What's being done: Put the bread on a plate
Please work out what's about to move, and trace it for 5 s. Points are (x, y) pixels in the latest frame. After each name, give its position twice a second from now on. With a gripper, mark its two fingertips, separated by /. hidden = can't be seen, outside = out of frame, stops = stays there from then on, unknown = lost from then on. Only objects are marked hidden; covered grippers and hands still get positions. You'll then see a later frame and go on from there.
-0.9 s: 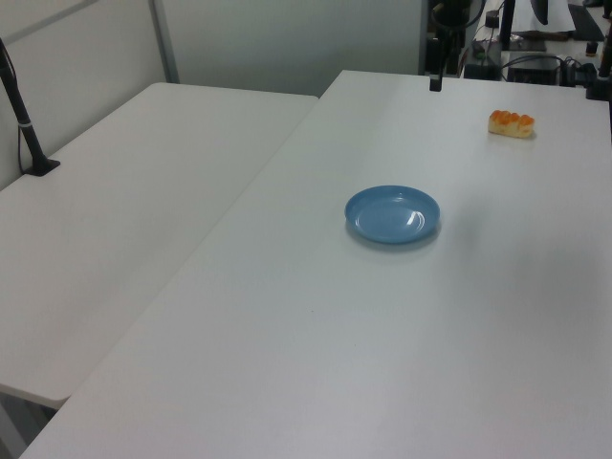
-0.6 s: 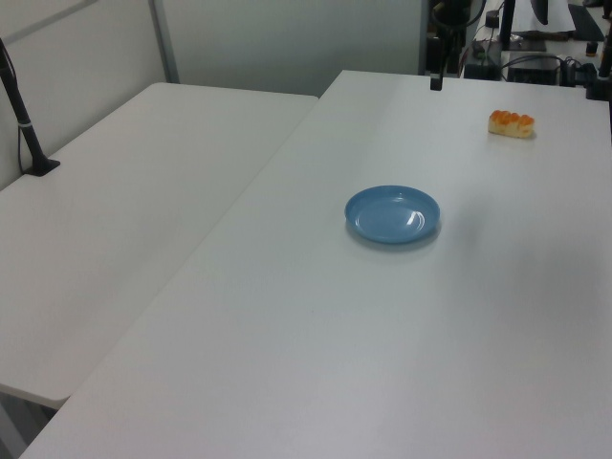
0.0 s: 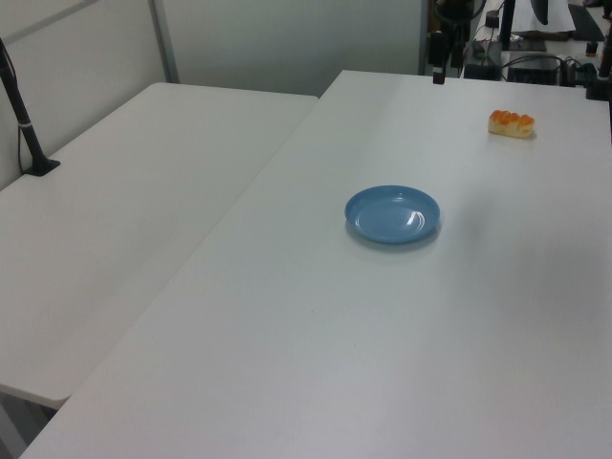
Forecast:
small golden bread loaf: (511, 124) (511, 124) (511, 124) (511, 124) (511, 124) (511, 124) (511, 124) (511, 124) (502, 102) (464, 89) (427, 133)
gripper: (455, 69)/(439, 85) (462, 65)/(445, 80) (480, 54)/(461, 69) (510, 47)/(489, 60) (502, 69)/(481, 83) (499, 106)/(480, 123) (517, 109)/(501, 126) (517, 121)/(503, 136) (502, 108)/(499, 111) (463, 95)/(461, 97) (425, 127)/(422, 130)

